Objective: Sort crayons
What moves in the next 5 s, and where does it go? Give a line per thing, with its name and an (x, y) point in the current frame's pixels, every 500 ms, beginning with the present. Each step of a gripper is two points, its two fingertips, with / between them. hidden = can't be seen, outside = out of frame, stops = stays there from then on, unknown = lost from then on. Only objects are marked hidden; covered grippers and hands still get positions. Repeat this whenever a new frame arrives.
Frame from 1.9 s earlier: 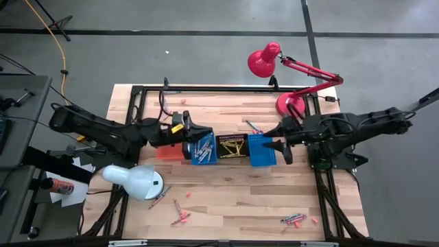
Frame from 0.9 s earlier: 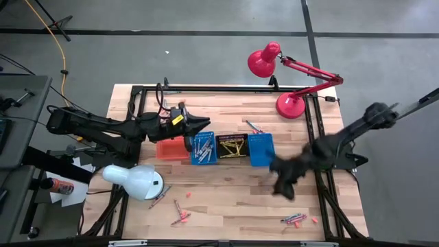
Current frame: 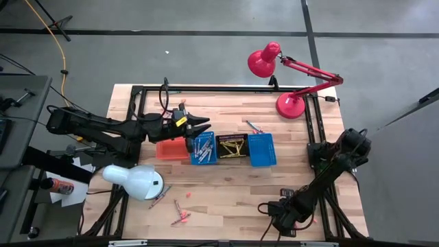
teal crayon: hidden hidden hidden hidden hidden hidden hidden hidden (235, 143) (228, 130) (218, 134)
robot's left gripper: (210, 120)/(211, 125) (210, 121)/(211, 126) (210, 121)/(211, 126) (210, 122)/(211, 126) (210, 122)/(211, 126) (210, 122)/(211, 126) (210, 121)/(211, 125) (193, 108)/(194, 113) (188, 104)/(189, 109) stops
robot's right gripper: (283, 221)/(283, 213) (283, 222)/(282, 213) (282, 218)/(281, 209) (283, 214)/(283, 206) (284, 211)/(284, 210) (283, 210)/(283, 210) (276, 198)/(276, 198) (257, 171)/(257, 171) (237, 145)/(237, 145) (228, 125)/(228, 125) (226, 127)/(226, 127)

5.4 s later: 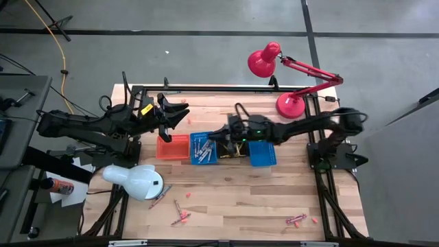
teal crayon: (209, 139) (182, 141) (171, 141) (177, 143) (179, 148) stops
brownish pink crayon: hidden hidden hidden hidden (258, 130) hidden (258, 130) (258, 130) (258, 130) (262, 131) (268, 134)
robot's right gripper: (207, 136)/(207, 136) (178, 134)/(178, 134) (169, 137)/(169, 137) (173, 137)/(173, 135) (180, 136)/(181, 128) (233, 148)/(234, 141) (256, 134)/(259, 129) (251, 120)/(257, 115) (246, 127)/(252, 123) (250, 124)/(254, 121) (253, 125)/(254, 125)

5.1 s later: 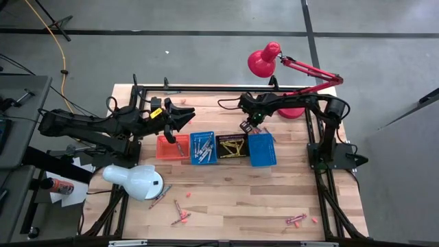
teal crayon: (253, 126) (252, 114) (248, 125) (249, 124) (219, 130) (189, 136) (178, 139) (174, 143) (174, 149) stops
brownish pink crayon: (270, 134) (275, 130) (280, 128) (280, 128) (280, 128) (280, 128) (280, 128) (280, 128) (280, 128) hidden (280, 128)
robot's right gripper: (253, 125)/(253, 125) (251, 112)/(251, 112) (248, 122)/(248, 122) (249, 122)/(249, 122) (229, 132)/(229, 132) (190, 135)/(190, 135) (173, 141)/(173, 140) (173, 140)/(174, 136) (211, 136)/(211, 131) (237, 125)/(237, 121) (240, 123)/(239, 118)

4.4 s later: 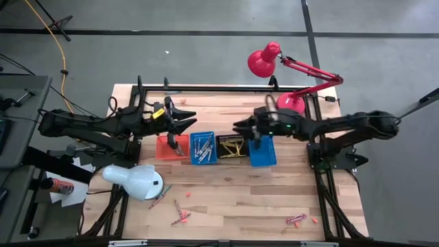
teal crayon: hidden hidden hidden (166, 107) (166, 107) (166, 107) (166, 107) (167, 106) (169, 104) (171, 102) (175, 102)
brownish pink crayon: hidden hidden hidden (165, 119) (165, 119) (165, 119) (165, 119) (167, 120) (170, 123) (173, 127) (175, 129)
robot's left gripper: (196, 113)/(197, 118) (197, 112)/(198, 116) (190, 97)/(193, 99) (165, 99)/(169, 99) (161, 104)/(165, 104) (162, 103)/(166, 102) (163, 104)/(167, 103) (166, 105)/(168, 104) (167, 106)/(167, 106) (167, 101)/(167, 101) (171, 85)/(171, 85)
robot's right gripper: (234, 128)/(234, 124) (240, 122)/(239, 117) (239, 123)/(239, 118) (238, 122)/(238, 118) (238, 118)/(239, 114) (239, 112)/(240, 108) (240, 108)/(241, 105) stops

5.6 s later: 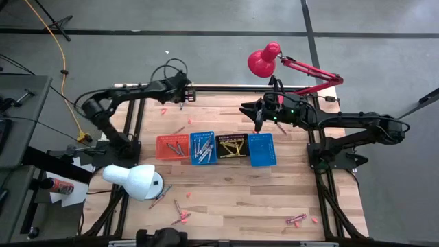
teal crayon: (182, 103) (182, 103) (182, 103) (180, 102) (179, 102) (184, 106) (192, 112) (201, 119) (206, 128) (208, 139) (202, 147)
robot's left gripper: (181, 97)/(181, 97) (178, 97)/(184, 97) (179, 100)/(184, 100) (177, 101)/(178, 101) (178, 102)/(178, 102) (183, 90)/(183, 90) (209, 96)/(209, 96) (210, 111)/(210, 111) (207, 115)/(207, 115) (209, 136)/(209, 136) (210, 138)/(211, 140)
robot's right gripper: (240, 108)/(242, 105) (240, 109)/(242, 106) (240, 110)/(242, 107) (240, 111)/(242, 108) (240, 110)/(242, 108) (240, 110)/(242, 108) (239, 114)/(240, 111) (242, 119)/(240, 115) stops

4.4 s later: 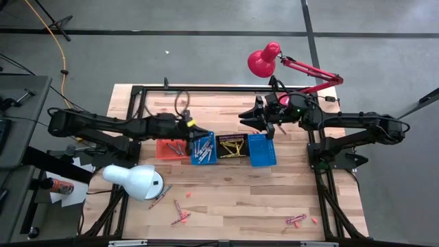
teal crayon: (209, 137) (204, 147) (190, 147) (176, 147) (175, 148) stops
robot's left gripper: (209, 133)/(209, 133) (210, 139)/(211, 140) (195, 140)/(195, 141) (178, 145)/(178, 147) (190, 118)/(192, 124) (189, 87)/(193, 92) (185, 85)/(189, 91) stops
robot's right gripper: (241, 120)/(240, 116) (240, 118)/(239, 114) (240, 117)/(239, 113) (239, 117)/(239, 113) (239, 116)/(239, 112) (239, 116)/(239, 111) (244, 101)/(247, 98) (256, 100)/(260, 99) (254, 96)/(259, 97) (253, 94)/(253, 95) (255, 94)/(255, 94)

